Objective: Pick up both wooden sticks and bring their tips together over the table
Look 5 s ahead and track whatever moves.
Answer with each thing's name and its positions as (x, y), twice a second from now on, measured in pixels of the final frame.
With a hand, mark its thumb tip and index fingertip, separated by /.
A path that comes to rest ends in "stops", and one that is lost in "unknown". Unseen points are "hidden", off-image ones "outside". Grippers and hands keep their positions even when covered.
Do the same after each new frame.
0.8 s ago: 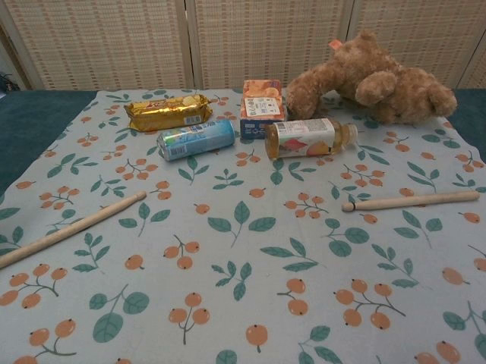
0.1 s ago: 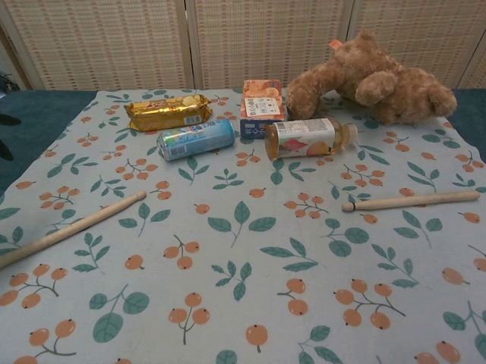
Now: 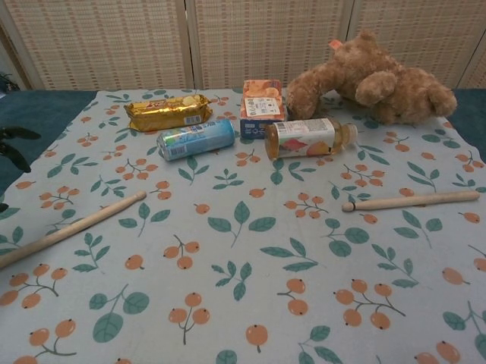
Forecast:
plain wooden drumstick: (68, 231) (68, 231) (68, 233) (68, 239) (68, 242) (59, 195) (37, 122) (19, 49) (15, 26) (15, 32) (15, 39)
wooden drumstick with black ring: (412, 201) (412, 201) (412, 201) (412, 201) (412, 201) (412, 201) (412, 201) (412, 201) (412, 201) (419, 201) (428, 192)
left robot hand: (8, 206)/(40, 136) (48, 226)/(74, 166) (79, 243)/(101, 193) (77, 250)/(95, 209) (77, 251)/(81, 227) (64, 204)/(64, 187) (40, 131)/(39, 113) (25, 59)/(21, 40) (24, 37)/(18, 17) (23, 42)/(17, 23) (21, 49)/(16, 30)
right robot hand: outside outside outside outside outside outside outside outside (440, 215)/(419, 192) (437, 209)/(423, 193) (440, 196)/(433, 186)

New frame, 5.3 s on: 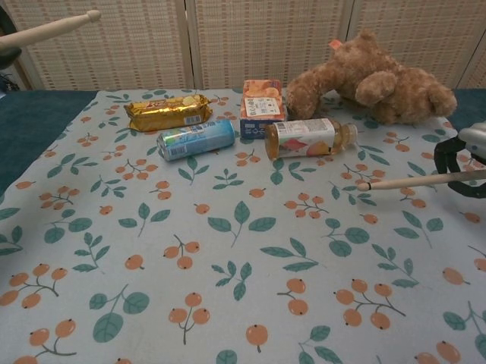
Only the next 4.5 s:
plain wooden drumstick: (14, 41) (11, 28) (46, 2) (49, 0) (83, 2) (98, 10) (85, 47) (70, 125) (65, 176) (77, 189)
wooden drumstick with black ring: (432, 180) (419, 97) (416, 0) (355, 0) (327, 0) (314, 2) (345, 32) (412, 103) (436, 159) (436, 184)
left robot hand: (21, 51)/(15, 33) (21, 36)/(15, 19) (77, 3)/(65, 0) (76, 0)/(65, 0) (107, 0)/(95, 0) (126, 2)/(111, 0) (107, 44)/(95, 34) (77, 135)/(72, 116) (52, 182)/(57, 152) (18, 183)/(42, 121)
right robot hand: (449, 184)/(443, 173) (437, 108)/(433, 92) (425, 0)/(424, 0) (358, 2)/(357, 0) (324, 2)/(325, 0) (309, 8)/(315, 0) (349, 45)/(355, 30) (425, 115)/(425, 102) (456, 154)/(450, 130) (481, 149)/(464, 96)

